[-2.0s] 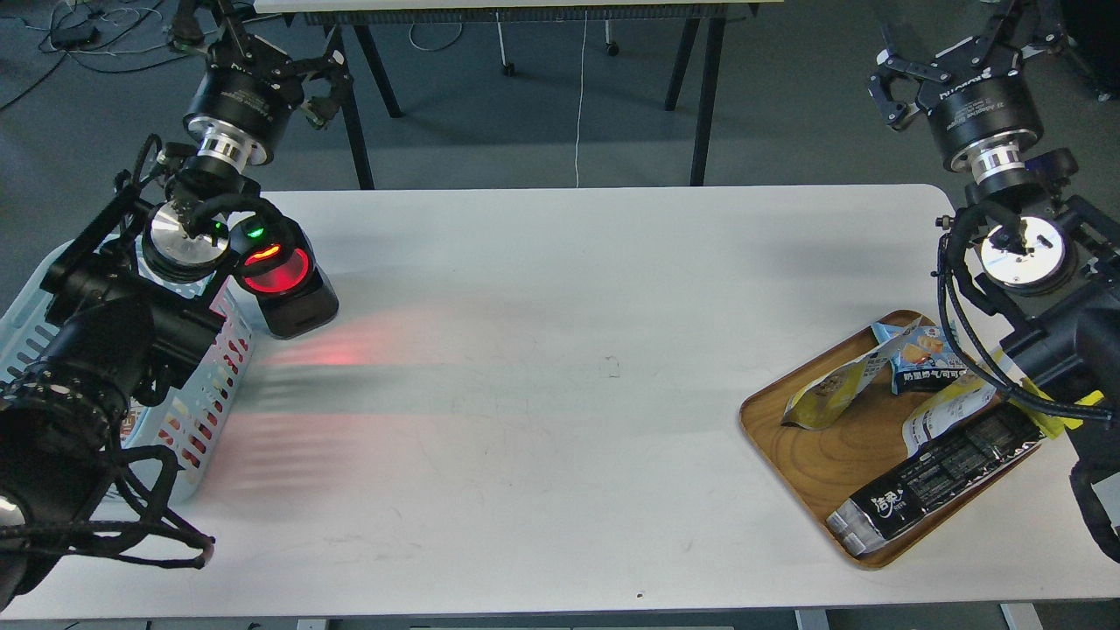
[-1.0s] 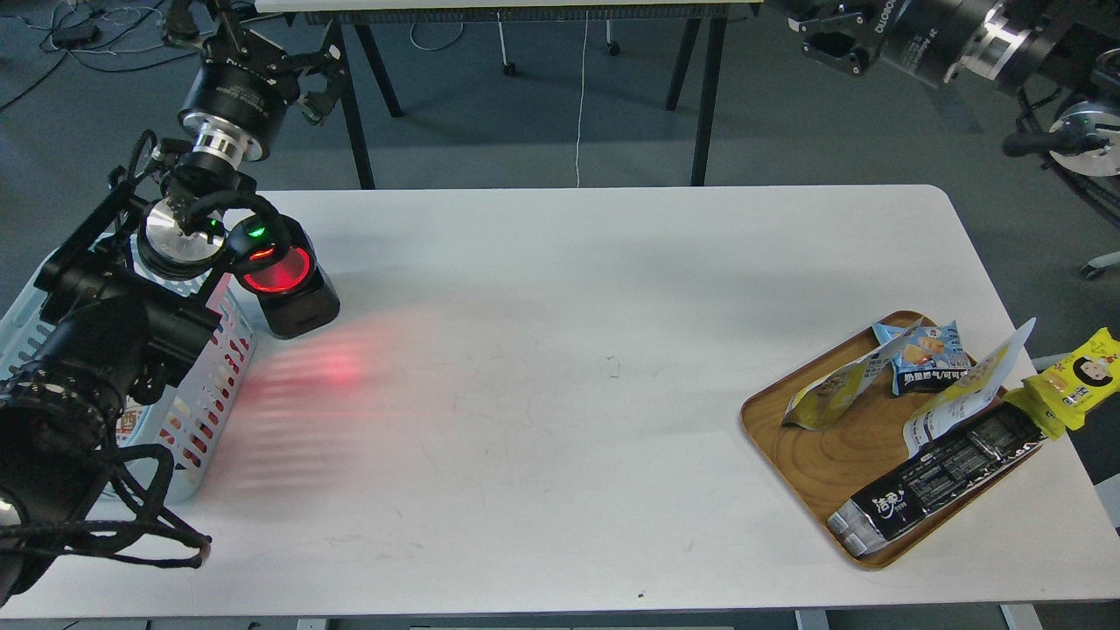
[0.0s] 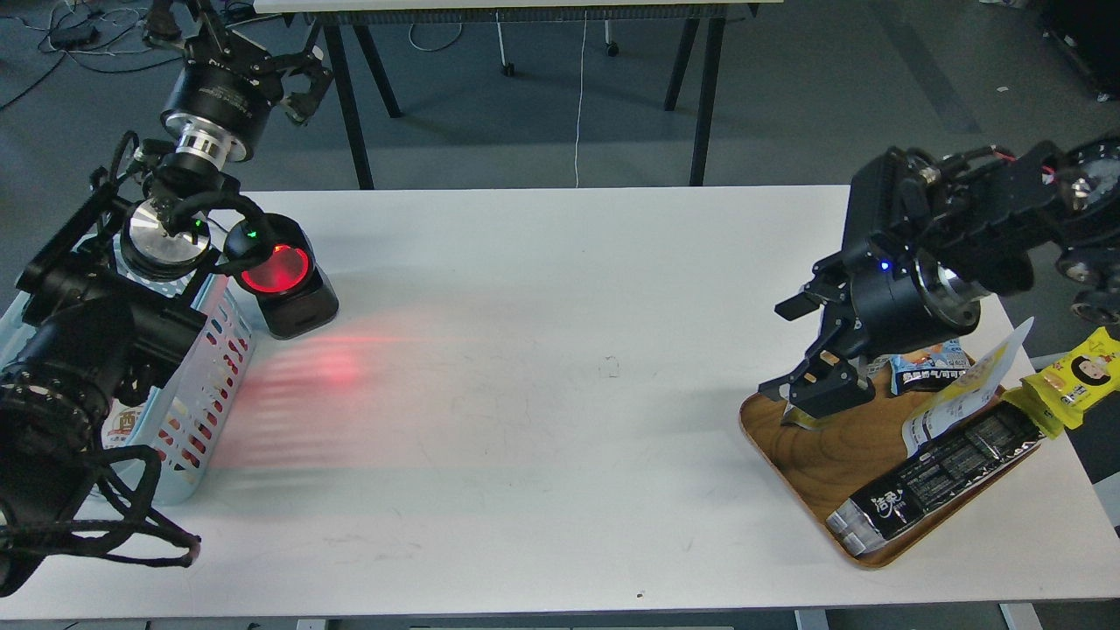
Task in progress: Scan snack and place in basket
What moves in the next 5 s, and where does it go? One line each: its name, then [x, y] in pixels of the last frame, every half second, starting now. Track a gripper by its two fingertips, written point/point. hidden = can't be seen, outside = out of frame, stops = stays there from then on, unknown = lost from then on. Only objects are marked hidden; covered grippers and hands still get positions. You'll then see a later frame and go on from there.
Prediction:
yellow and white snack pouch: [849, 380] [849, 380] [847, 383] [843, 380] [817, 355] [681, 269] [576, 253] [503, 266] [512, 250] [508, 306] [510, 328]
robot's right gripper: [770, 395]/[788, 324] [841, 411]/[857, 343] [843, 387]/[855, 347] [856, 366]/[856, 365] [840, 325]/[840, 325] [708, 247]/[708, 247] [584, 232]/[584, 232] [513, 247]/[513, 247] [529, 236]/[529, 236] [522, 284]/[523, 284] [517, 329]/[522, 298]

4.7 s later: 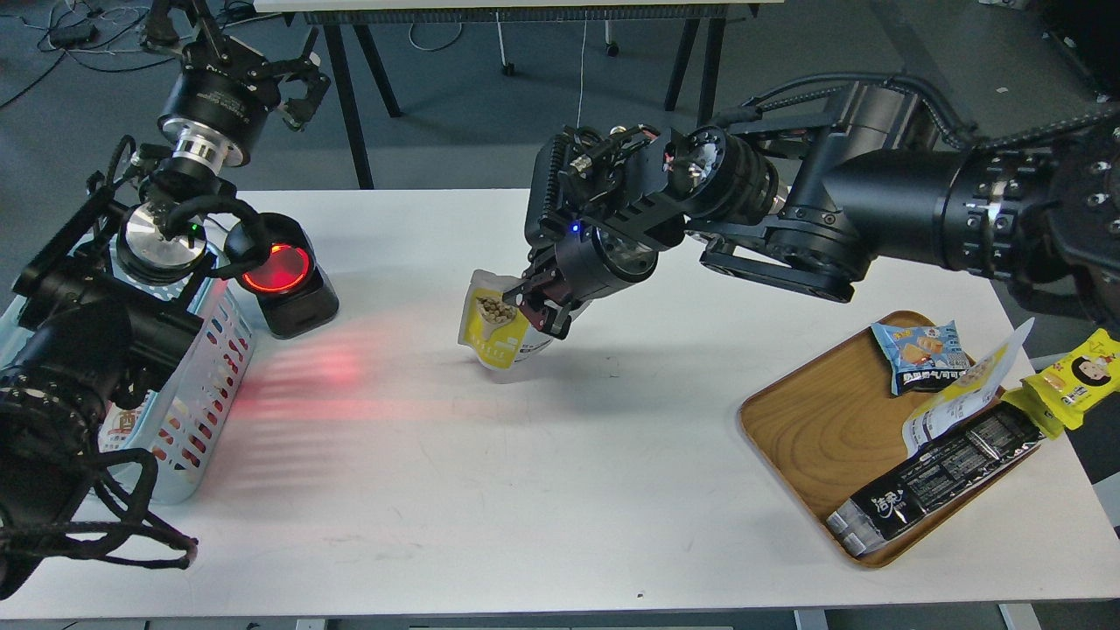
yellow and white snack pouch: [507, 320] [512, 334] [515, 343] [515, 343] [515, 343] [515, 343] [514, 344] [513, 338] [466, 325] [368, 305] [345, 300]
robot's left gripper: outside/[324, 44] outside/[313, 40] outside/[359, 54] [466, 36]/[457, 111] [583, 283]/[529, 244] [547, 303]/[509, 245] [537, 347]/[520, 318] [524, 332]/[524, 332] [471, 308]/[471, 308] [331, 288]/[331, 288] [312, 282]/[311, 282]
robot's right gripper: [518, 309]/[520, 300] [472, 320]/[481, 269] [570, 99]/[619, 56] outside/[839, 30] outside/[921, 26] [953, 74]/[893, 144] [957, 28]/[885, 98] [958, 19]/[885, 90] [966, 4]/[889, 76] outside/[898, 57] outside/[899, 46]

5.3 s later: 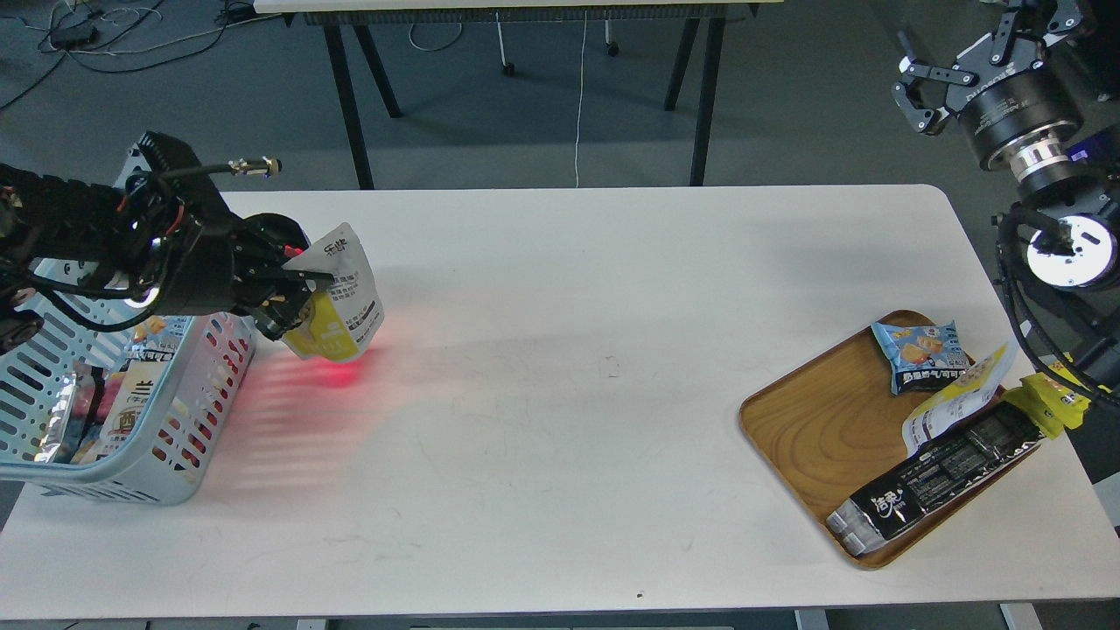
yellow and white snack pouch: [333, 297] [343, 298] [349, 295] [352, 291] [350, 301] [321, 273] [289, 240] [42, 167] [87, 292] [133, 294] [171, 296]
robot's left gripper: [320, 284]/[320, 284] [337, 296]/[337, 296] [336, 280]/[335, 280] [342, 279]/[341, 279] [341, 289]/[340, 289] [311, 259]/[311, 258] [271, 218]/[271, 218] [9, 145]/[8, 144] [70, 281]/[66, 277] [174, 258]/[108, 227] outside/[139, 29]
robot's right gripper: outside/[903, 39] outside/[893, 39] outside/[892, 38] outside/[899, 27] outside/[908, 20] outside/[909, 21] outside/[912, 15] outside/[904, 17] outside/[914, 7] outside outside

